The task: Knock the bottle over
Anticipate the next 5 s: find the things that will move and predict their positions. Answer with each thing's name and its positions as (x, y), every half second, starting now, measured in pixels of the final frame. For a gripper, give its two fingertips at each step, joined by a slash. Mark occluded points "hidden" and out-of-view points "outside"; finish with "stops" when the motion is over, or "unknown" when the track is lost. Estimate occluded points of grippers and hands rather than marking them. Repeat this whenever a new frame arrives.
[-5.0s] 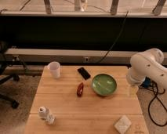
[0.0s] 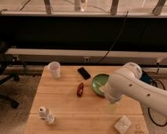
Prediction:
robot's right gripper: (110, 112)/(101, 91) (105, 113)/(95, 92) (102, 114)/(92, 93) (100, 114)/(89, 93) (99, 114)/(87, 94) (97, 114)/(84, 95) (94, 114)/(80, 95) (91, 113)/(77, 95) (88, 112)/(74, 95) (85, 111)/(71, 94) (83, 110)/(69, 93)

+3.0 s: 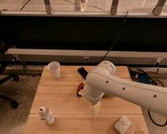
robot's right gripper: (94, 114)/(80, 95) (91, 113)/(77, 95) (88, 112)/(74, 95) (85, 111)/(71, 94) (83, 110)/(69, 93) (82, 109)/(67, 92) (80, 109)/(65, 92) (78, 108)/(63, 92) (77, 108)/(62, 92) (75, 108)/(60, 92) (73, 107)/(61, 94)

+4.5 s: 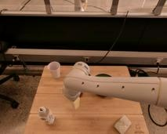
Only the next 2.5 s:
white plastic bottle: (47, 116) (47, 116) (47, 116) (47, 116) (41, 119) (31, 125)
robot's right gripper: (75, 108)/(60, 92) (73, 107)/(61, 94) (65, 106)/(62, 102) (59, 108)/(58, 108) (49, 113)/(48, 112) (39, 116)/(38, 116)

